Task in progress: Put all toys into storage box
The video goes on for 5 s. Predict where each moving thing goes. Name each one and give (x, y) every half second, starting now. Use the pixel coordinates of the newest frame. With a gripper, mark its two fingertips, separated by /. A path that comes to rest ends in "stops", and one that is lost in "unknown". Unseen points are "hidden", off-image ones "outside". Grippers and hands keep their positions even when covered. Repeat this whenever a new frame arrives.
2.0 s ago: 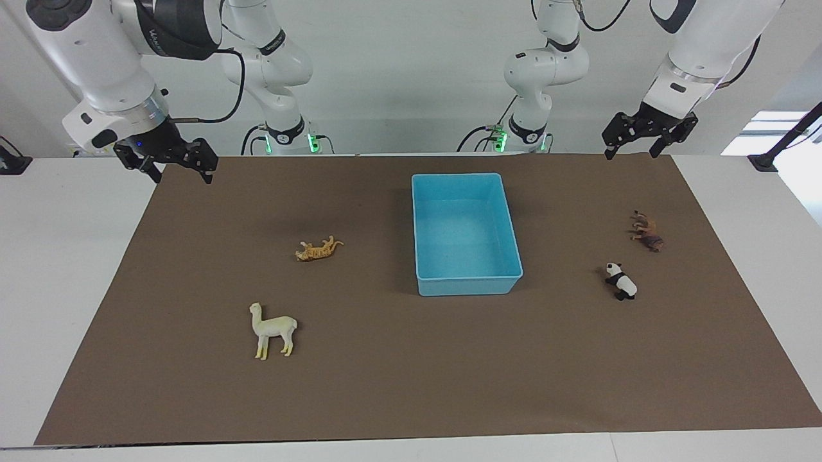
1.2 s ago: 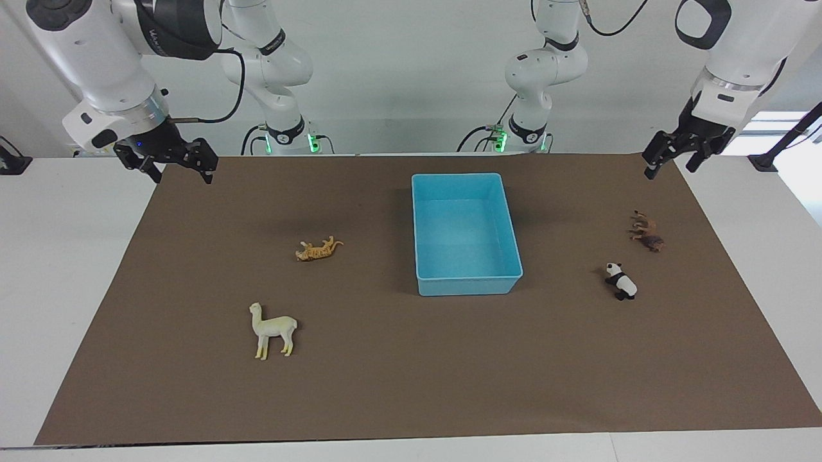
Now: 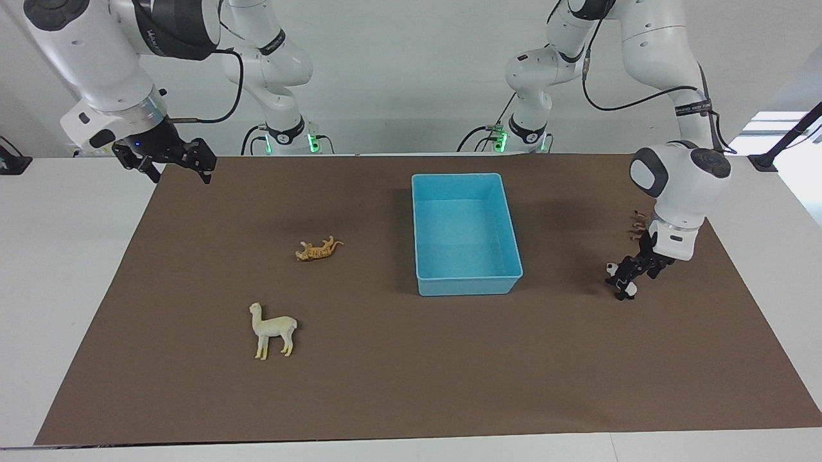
black and white toy panda: (622, 281) (622, 281) (628, 274) (543, 253) (469, 234) (455, 225) stops
orange toy tiger: (319, 250) (319, 250) (319, 250) (319, 250) (319, 250) (319, 250) (319, 250) (326, 243) (337, 233) (362, 221) (454, 206)
robot's left gripper: (626, 288)/(653, 277) (614, 292)/(634, 284) (624, 283)/(634, 279) (555, 239)/(566, 233) (480, 228)/(501, 216) (575, 204)/(607, 192) (652, 213)/(686, 210) (659, 239)/(689, 232) (652, 248)/(680, 241) (648, 253)/(674, 246) (648, 252)/(671, 246)
robot's right gripper: (158, 179)/(206, 180) (174, 182)/(222, 181) (249, 215)/(286, 226) (302, 221)/(319, 247) (305, 226)/(318, 252) (305, 234)/(316, 259) (305, 239)/(315, 263) (308, 243)/(316, 260) (312, 241)/(322, 254) (352, 222)/(365, 235) (442, 203)/(458, 213)

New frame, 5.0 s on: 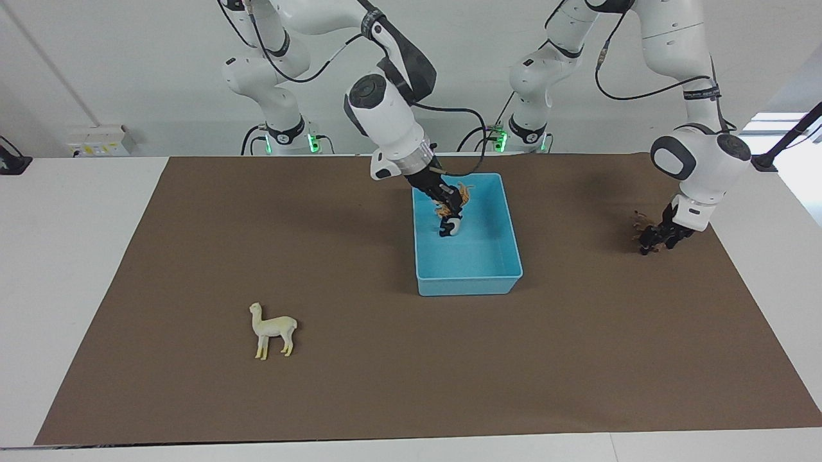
orange toy tiger: (452, 203) (475, 244) stops
brown toy lion: (646, 232) (649, 231) (653, 227) (635, 223) (545, 230) (501, 243) (489, 250) stops
cream toy llama: (272, 330) (272, 330) (272, 330) (272, 330) (272, 330) (272, 330) (272, 330) (306, 314) (395, 264) (463, 215) (448, 237)
robot's left gripper: (648, 253)/(671, 246) (653, 251)/(664, 248) (661, 248)/(672, 245) (644, 250)/(655, 244) (553, 257)/(562, 248) (505, 250)/(518, 238) (577, 227)/(593, 203) (694, 166)/(722, 152) (714, 165)/(742, 150) (687, 172)/(720, 161) (686, 172)/(719, 161)
robot's right gripper: (440, 204)/(457, 213) (396, 209)/(424, 225) (284, 248)/(320, 254) (265, 280)/(304, 265) (232, 306)/(269, 288) (240, 320)/(276, 302) (244, 318)/(257, 312) (260, 302)/(271, 298) (388, 233)/(399, 233) (447, 183)/(461, 183) (389, 199)/(427, 201)

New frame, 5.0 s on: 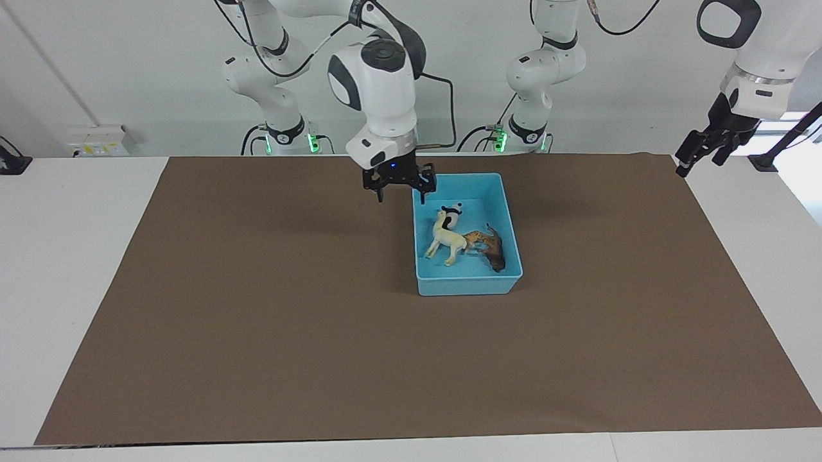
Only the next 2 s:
robot's left gripper: (686, 173)/(719, 161) (686, 172)/(719, 161) (686, 172)/(719, 161) (669, 170)/(703, 159) (618, 170)/(656, 162)
robot's right gripper: (382, 200)/(421, 202) (279, 202)/(322, 202) (196, 191)/(239, 193) (186, 188)/(229, 190) (179, 187)/(224, 187)

